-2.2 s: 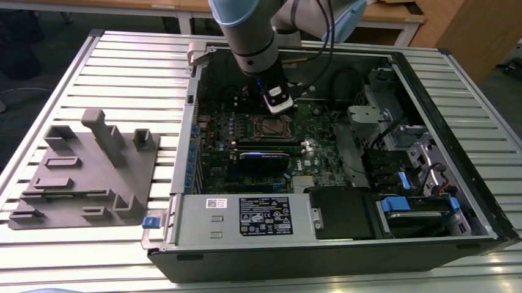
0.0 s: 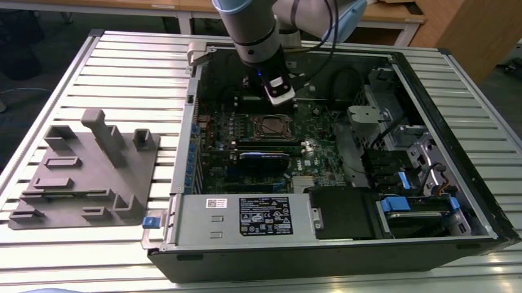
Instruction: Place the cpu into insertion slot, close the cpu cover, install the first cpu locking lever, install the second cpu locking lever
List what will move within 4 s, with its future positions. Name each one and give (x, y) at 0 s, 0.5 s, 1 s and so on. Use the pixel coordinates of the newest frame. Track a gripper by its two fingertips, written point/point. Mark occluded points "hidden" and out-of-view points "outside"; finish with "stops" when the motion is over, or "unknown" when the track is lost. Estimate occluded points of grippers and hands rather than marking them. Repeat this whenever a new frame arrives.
gripper: (280, 104)/(279, 104) (280, 103)/(280, 103) (277, 105)/(277, 105) (271, 109)/(271, 109) (264, 112)/(264, 112) (261, 112)/(261, 112) (261, 111)/(261, 111) (263, 111)/(263, 111) (268, 112)/(268, 111)

